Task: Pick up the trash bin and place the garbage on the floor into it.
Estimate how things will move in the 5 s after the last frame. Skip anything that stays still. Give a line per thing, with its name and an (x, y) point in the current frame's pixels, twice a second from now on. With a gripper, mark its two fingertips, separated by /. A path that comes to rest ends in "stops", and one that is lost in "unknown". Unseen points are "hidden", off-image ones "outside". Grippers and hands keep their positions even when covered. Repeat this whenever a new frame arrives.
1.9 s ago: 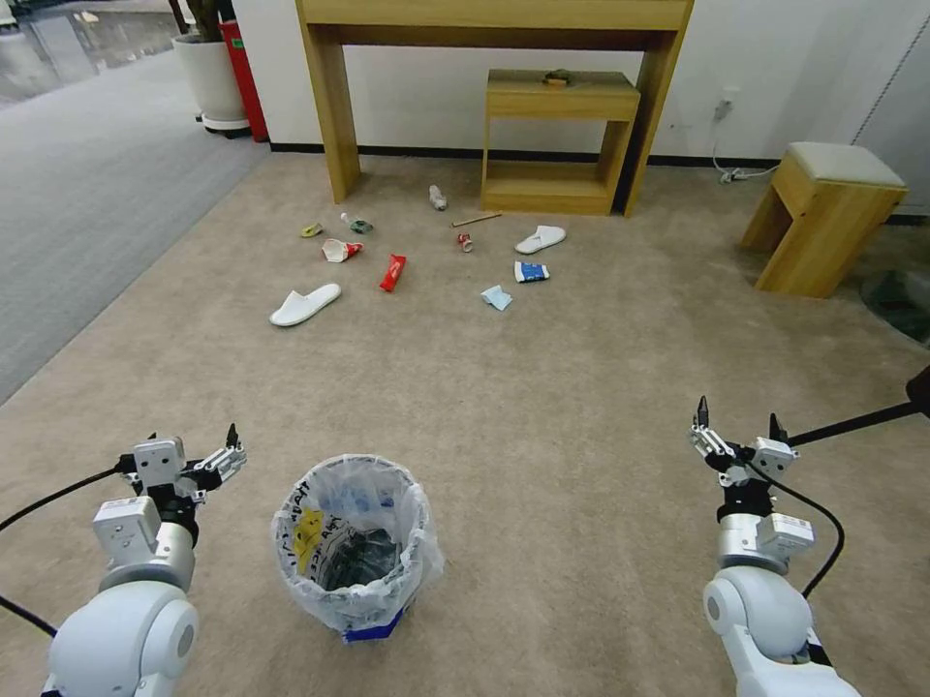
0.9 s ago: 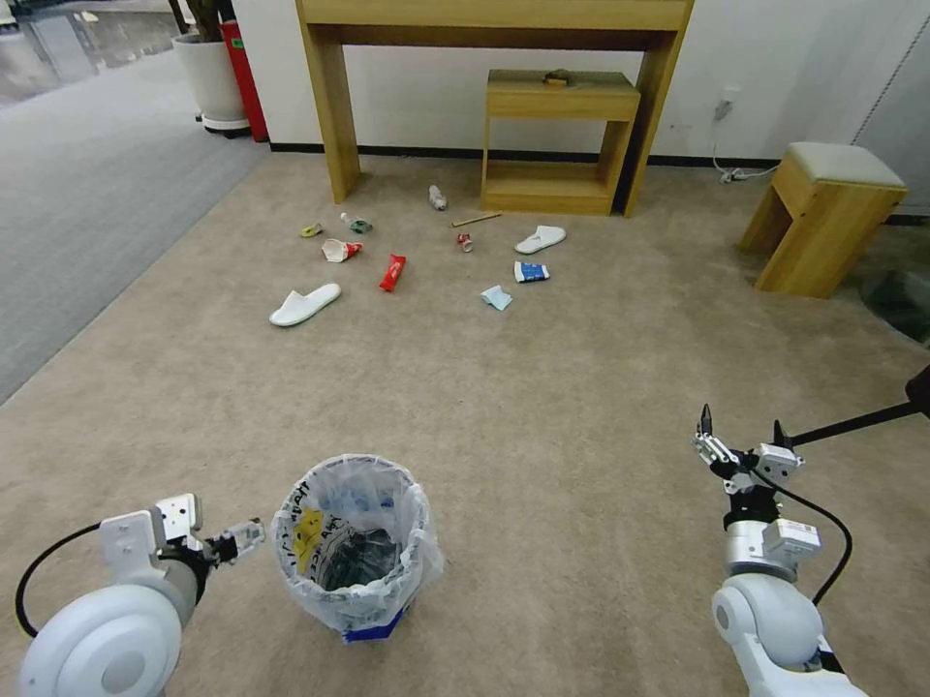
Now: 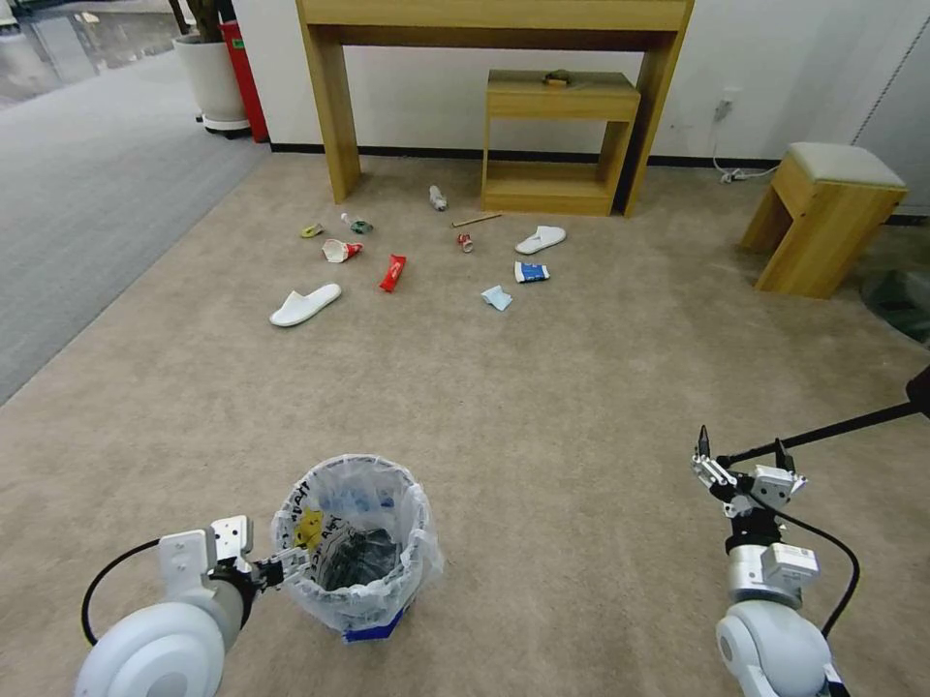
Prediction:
trash bin with plastic liner: (356, 544) (356, 544) (356, 544) (356, 544) (359, 547) (362, 549) (358, 545) (345, 530) stops
robot's left gripper: (235, 564)/(306, 549) (251, 557)/(320, 545) (258, 556)/(322, 545) (261, 558)/(323, 547) (280, 556)/(310, 551) (296, 556)/(297, 556) (289, 547)/(290, 547) (271, 509)/(271, 509) (278, 513)/(279, 513) (280, 523)/(281, 523) (277, 521)/(277, 521)
robot's right gripper: (778, 444)/(704, 430) (768, 459)/(694, 447) (754, 479)/(682, 468) (747, 482)/(676, 471) (746, 482)/(675, 471) (745, 484)/(675, 474) (734, 484)/(665, 474) (743, 480)/(673, 466) (771, 484)/(695, 471) (761, 482)/(686, 472) (758, 476)/(683, 467)

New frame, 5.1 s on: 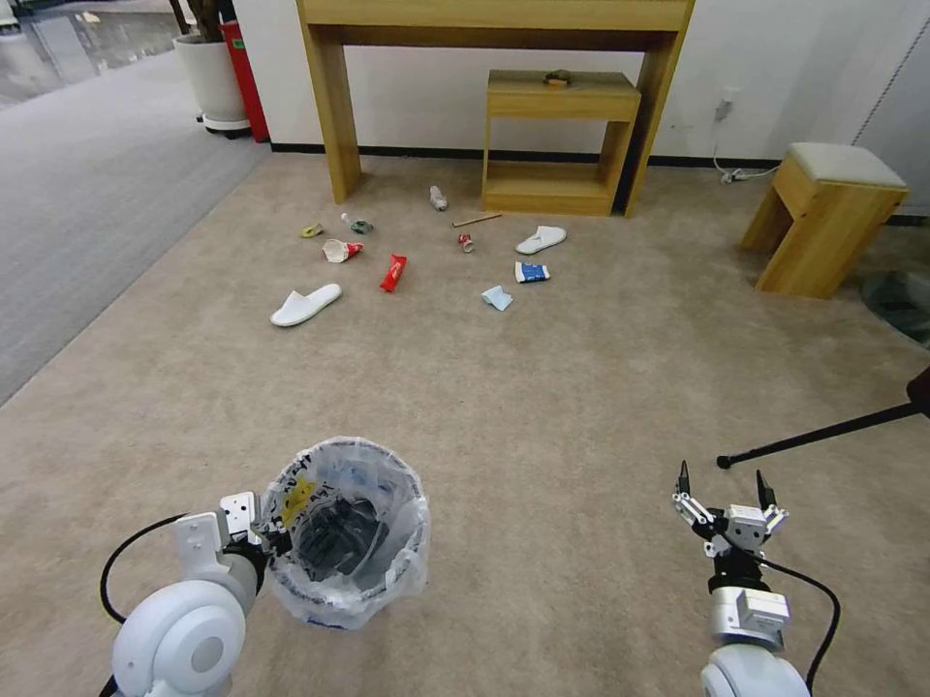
white slipper: (305, 305) (304, 314) (296, 329) (289, 346) (280, 369) (269, 395) (258, 423) (245, 453) (233, 481) (228, 491) (237, 492)
robot's right gripper: (758, 476)/(684, 467) (759, 470)/(684, 460) (758, 467)/(683, 457) (763, 461)/(688, 449) (764, 459)/(689, 448) (756, 458)/(682, 447) (749, 456)/(676, 446) (744, 456)/(671, 446) (740, 457)/(667, 447) (727, 458)/(657, 448) (728, 460)/(656, 450)

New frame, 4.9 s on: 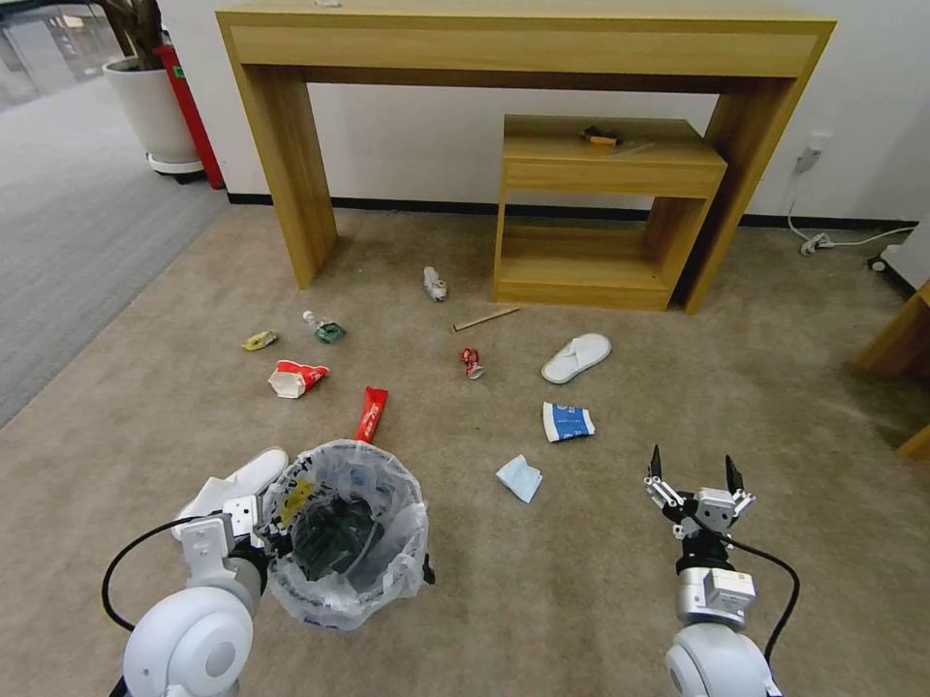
trash bin with plastic liner: (346, 534) (346, 537) (341, 528) (331, 516) stops
white slipper: (228, 492) (274, 492) (330, 491) (375, 491) (414, 491) (449, 491) (481, 491) (510, 491) (519, 491) (521, 494) (523, 501)
robot's left gripper: (279, 521)/(279, 521) (279, 524)/(279, 524) (276, 519)/(276, 519) (262, 504)/(262, 504) stops
robot's right gripper: (728, 460)/(656, 450) (723, 459)/(652, 450) (723, 457)/(651, 449) (717, 458)/(646, 450) (717, 459)/(646, 451) (714, 459)/(644, 451) (713, 460)/(643, 453) (714, 461)/(644, 454) (712, 463)/(641, 455) stops

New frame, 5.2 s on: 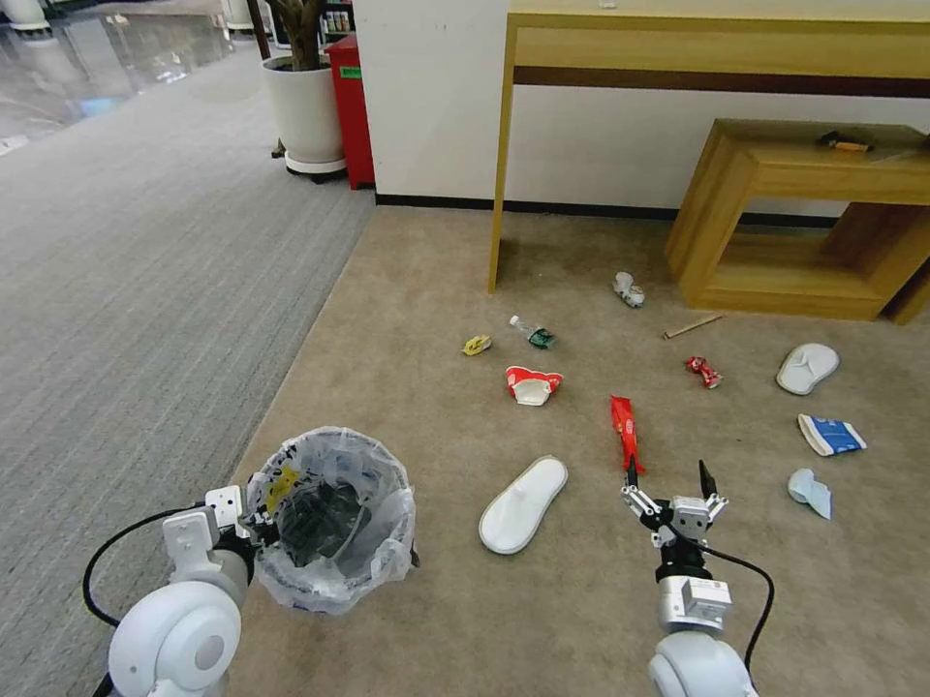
trash bin with plastic liner: (331, 520) (330, 528) (332, 536) (331, 540) (328, 543) (328, 543) (331, 541) (331, 539) (330, 535) (333, 530) (337, 527)
white slipper: (523, 505) (523, 507) (523, 507) (523, 507) (523, 507) (523, 507) (523, 507) (526, 504) (555, 495) (589, 458) (598, 410)
robot's left gripper: (264, 509)/(264, 509) (262, 514)/(263, 514) (265, 529)/(266, 529) (264, 537)/(264, 537) (262, 545)/(263, 545) (263, 542)/(263, 542) (264, 538)/(264, 538) (265, 538)/(265, 537) (264, 537)/(264, 537) (269, 535)/(269, 535) (275, 534)/(275, 534)
robot's right gripper: (701, 465)/(632, 458) (648, 504)/(591, 488) (647, 511)/(591, 494) (590, 507)/(540, 493) (540, 514)/(494, 499) (538, 510)/(493, 496) (546, 515)/(500, 503) (541, 514)/(513, 507) (544, 521)/(540, 520) (618, 478)/(618, 478) (600, 421)/(599, 422)

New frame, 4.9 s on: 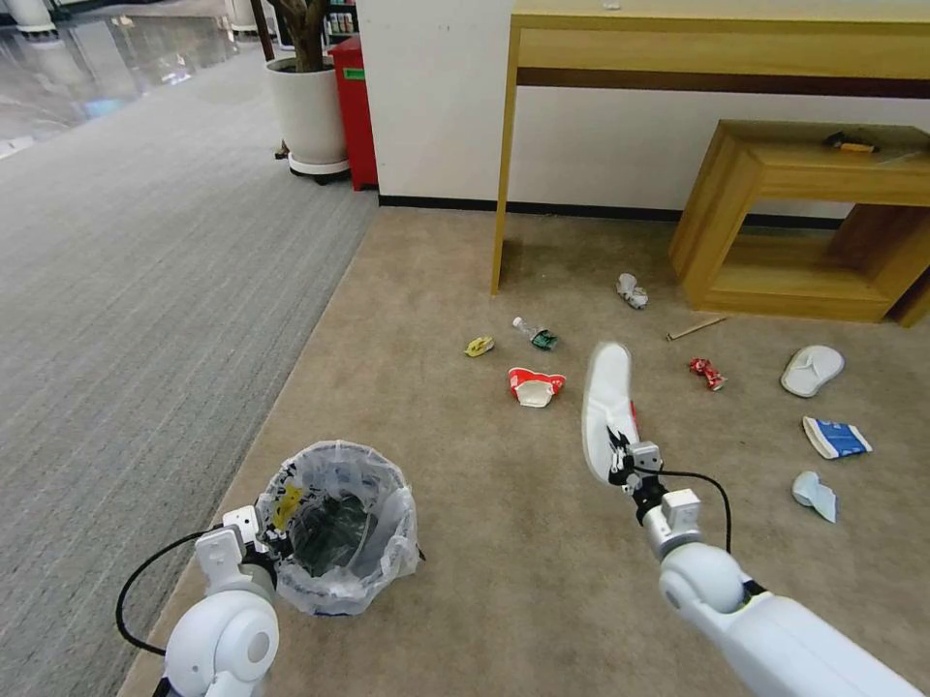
white slipper: (609, 415) (557, 388) (462, 357) (366, 351) (325, 393) (308, 425) (307, 466) (325, 517) (322, 530) stops
robot's right gripper: (611, 431)/(611, 431) (560, 406)/(560, 406) (471, 377)/(471, 377) (383, 375)/(383, 375) (343, 416)/(343, 417) (324, 447)/(324, 447) (326, 456)/(318, 466) (350, 420)/(319, 458) (433, 323)/(387, 355) (622, 337)/(570, 346) (729, 384)/(668, 388)

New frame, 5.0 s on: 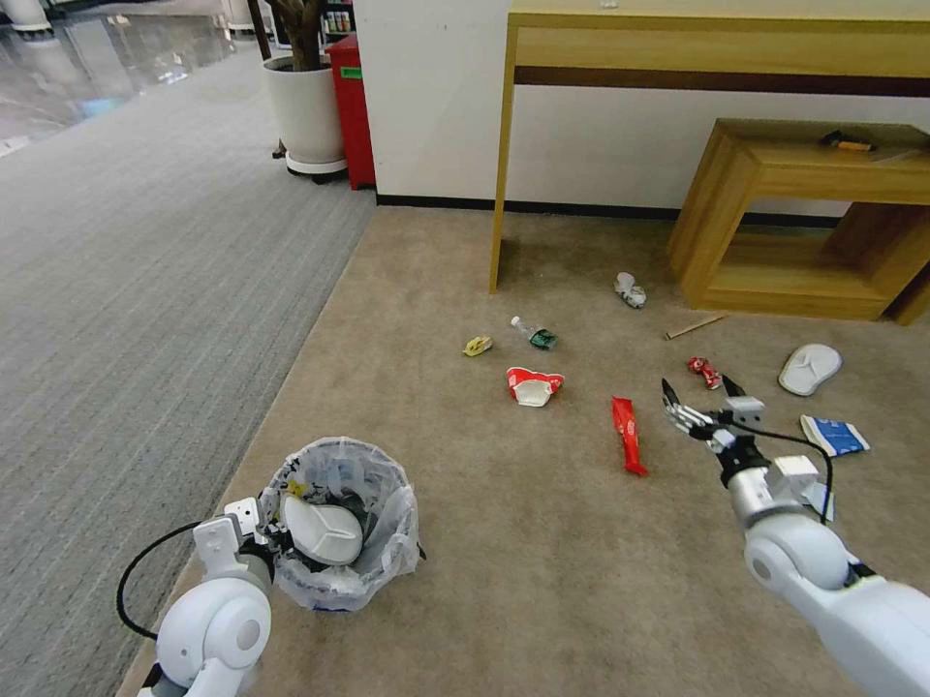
robot's right gripper: (729, 384)/(668, 388) (750, 418)/(686, 422) (749, 420)/(684, 425) (739, 422)/(675, 427) (730, 423)/(668, 428) (727, 427)/(670, 431) (725, 433)/(665, 438) (748, 516)/(685, 510) (714, 541)/(657, 534) (711, 543)/(656, 537) (698, 536)/(645, 533)

